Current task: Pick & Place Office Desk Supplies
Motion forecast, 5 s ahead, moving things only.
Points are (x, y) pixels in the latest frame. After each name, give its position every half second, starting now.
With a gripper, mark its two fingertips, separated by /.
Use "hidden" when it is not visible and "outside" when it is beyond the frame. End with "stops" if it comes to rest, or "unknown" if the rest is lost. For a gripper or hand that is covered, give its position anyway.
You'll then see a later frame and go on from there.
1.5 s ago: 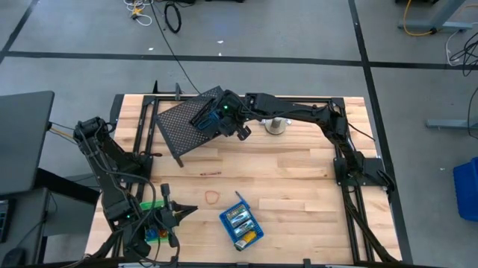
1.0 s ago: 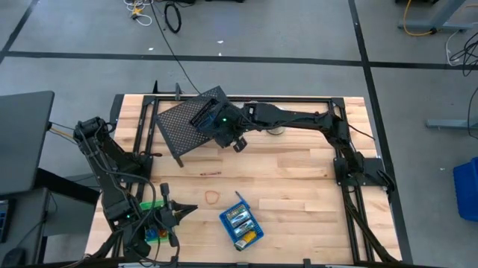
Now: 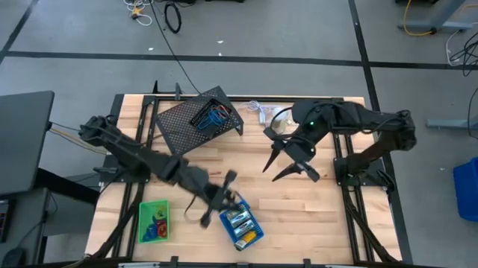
black tray with coiled cables: (212, 118) (212, 118) (212, 118) (212, 118) (212, 118) (212, 118) (212, 118) (215, 118) (219, 118) stops
robot's left gripper: (242, 214)/(242, 214) (250, 174)/(250, 174) (208, 151)/(208, 151) (198, 140)/(198, 140) (182, 129)/(182, 129) (186, 128)/(186, 128) (186, 120)/(186, 120) (200, 126)/(200, 126) (206, 129)/(206, 129) stops
robot's right gripper: (271, 181)/(262, 172) (266, 176)/(260, 167) (262, 167)/(259, 159) (240, 133)/(240, 133) (234, 119)/(234, 119) (235, 117)/(235, 117) (232, 116)/(232, 116) (235, 110)/(235, 110) (239, 108)/(239, 108) (243, 107)/(243, 107) (236, 111)/(236, 111)

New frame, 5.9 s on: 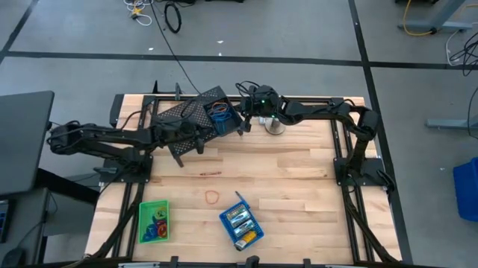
robot's left gripper: (214, 129)/(214, 129) (217, 125)/(217, 125) (215, 123)/(215, 123) (214, 122)/(214, 123) (213, 124)/(215, 127) (205, 124)/(208, 129) (203, 141)/(205, 146) (199, 149)/(201, 155) (207, 170)/(208, 176) stops
robot's right gripper: (232, 108)/(232, 108) (233, 107)/(233, 107) (232, 107)/(232, 107) (233, 107)/(233, 106) (234, 108)/(235, 104) (243, 105)/(246, 97) (256, 157)/(255, 148) (268, 220)/(264, 210) (264, 214)/(261, 204) (271, 209)/(268, 199) (273, 209)/(270, 200)

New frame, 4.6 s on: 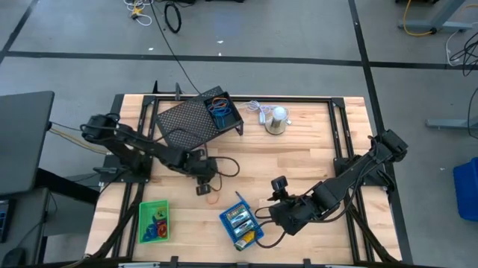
red crayon: (211, 173) (211, 173) hidden hidden hidden hidden hidden (236, 217) stops
robot's left gripper: (210, 172)/(211, 177) (210, 169)/(211, 174) (210, 175)/(210, 176) (213, 179)/(213, 180) (219, 203)/(219, 203) (217, 226)/(217, 226) (224, 222)/(224, 222) (227, 219)/(226, 221) (228, 218)/(222, 225) (218, 195)/(216, 204) (192, 181)/(194, 191)
robot's right gripper: (271, 209)/(268, 200) (273, 209)/(270, 200) (273, 209)/(270, 199) (273, 209)/(270, 200) (273, 199)/(271, 191) (272, 200)/(270, 193) (272, 199)/(270, 192) (272, 199)/(270, 192) (271, 201)/(269, 194) (259, 196)/(257, 187) (248, 175)/(243, 164)

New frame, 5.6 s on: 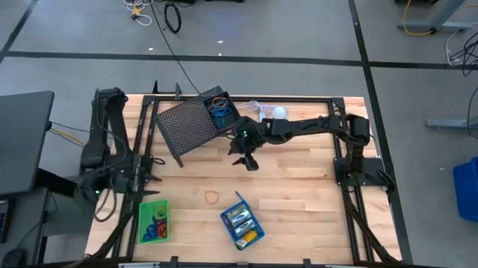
blue basket with small supplies: (243, 226) (243, 226) (243, 226) (241, 226) (233, 226) (226, 226) stops
red crayon: (238, 216) (238, 216) (238, 216) (237, 216) (230, 216) (223, 216) stops
blue crayon: (242, 199) (242, 199) (242, 199) (241, 199) (238, 197) (235, 194) (237, 194) hidden (231, 208) (223, 211) (222, 211)
robot's left gripper: (163, 181)/(161, 192) (162, 175)/(161, 187) (189, 180)/(189, 191) (193, 182)/(193, 192) stops
robot's right gripper: (233, 165)/(229, 155) (256, 187)/(251, 178) (256, 187)/(253, 178) (268, 216)/(266, 211) (255, 223)/(255, 223) (240, 216)/(240, 216) (247, 209)/(245, 202) (244, 206)/(242, 197) (246, 204)/(245, 201) (251, 198)/(251, 198) (254, 210)/(254, 209)

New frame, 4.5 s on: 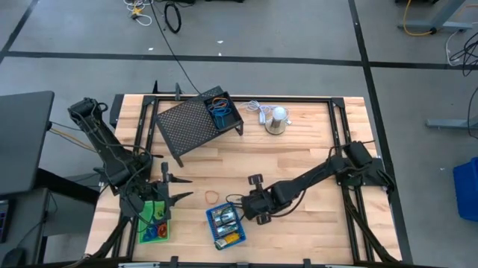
blue basket with small supplies: (226, 226) (226, 226) (226, 226) (226, 226) (226, 226) (226, 227) (226, 227) (226, 227) (226, 227) (224, 224) (225, 215)
blue crayon: (223, 211) (222, 211) (222, 211) (222, 211) (222, 211) (223, 212) (223, 212) (223, 212) (223, 212) (219, 209) (220, 202)
robot's right gripper: (251, 198)/(251, 198) (254, 210)/(254, 209) (236, 240)/(236, 240) (229, 246)/(229, 245) (232, 234)/(232, 234) (235, 244)/(231, 234) (245, 252)/(240, 242) (243, 249)/(237, 240) (240, 244)/(235, 235) (237, 237)/(237, 235) (238, 227)/(238, 227)

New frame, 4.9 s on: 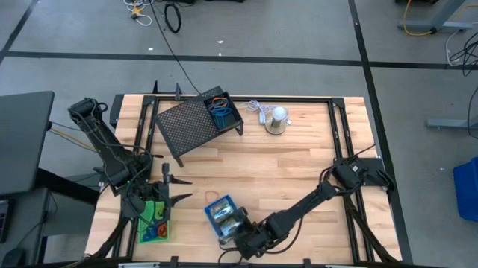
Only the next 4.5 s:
blue basket with small supplies: (225, 219) (223, 199) (220, 190) (210, 171) (199, 147) (193, 130) (192, 127) (192, 124) (183, 120) (186, 124)
red crayon: (222, 211) (222, 191) (218, 183) (208, 164) (197, 140) (191, 125) (190, 122) (190, 119) (181, 114) (184, 118)
blue crayon: (220, 205) (220, 186) (216, 178) (206, 160) (195, 137) (189, 121) (188, 118) (187, 115) (179, 110) (182, 115)
robot's left gripper: (193, 184)/(193, 194) (192, 183)/(193, 193) (192, 182)/(192, 192) (178, 187)/(179, 198) (171, 192)/(171, 204) stops
robot's right gripper: (238, 230)/(238, 230) (232, 212)/(232, 212) (234, 201)/(234, 201) (223, 190)/(223, 190) (213, 162)/(213, 162) (209, 140)/(208, 140) (208, 138)/(208, 138) (208, 137)/(208, 137) (198, 133)/(198, 133) (202, 134)/(202, 134)

